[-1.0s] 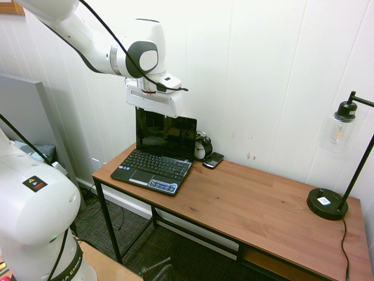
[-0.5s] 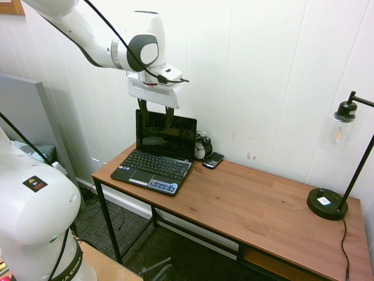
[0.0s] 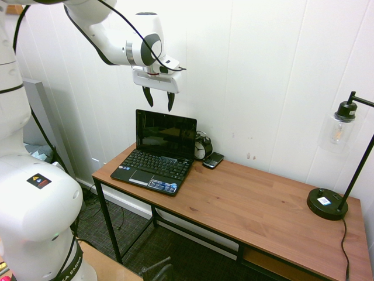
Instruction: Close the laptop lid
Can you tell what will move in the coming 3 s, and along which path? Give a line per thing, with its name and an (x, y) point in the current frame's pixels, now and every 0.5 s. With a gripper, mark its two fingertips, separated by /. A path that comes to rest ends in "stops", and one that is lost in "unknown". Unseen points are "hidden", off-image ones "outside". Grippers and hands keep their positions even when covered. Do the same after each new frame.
black laptop: (158, 153) (158, 153) (158, 153) (157, 153) (157, 155) (153, 164) (151, 170)
gripper: (170, 109)/(154, 105) (174, 108)/(158, 104) (171, 111)/(162, 109) (165, 114)/(161, 114) (159, 121)/(159, 121) (153, 143)/(153, 143) (150, 163)/(150, 163)

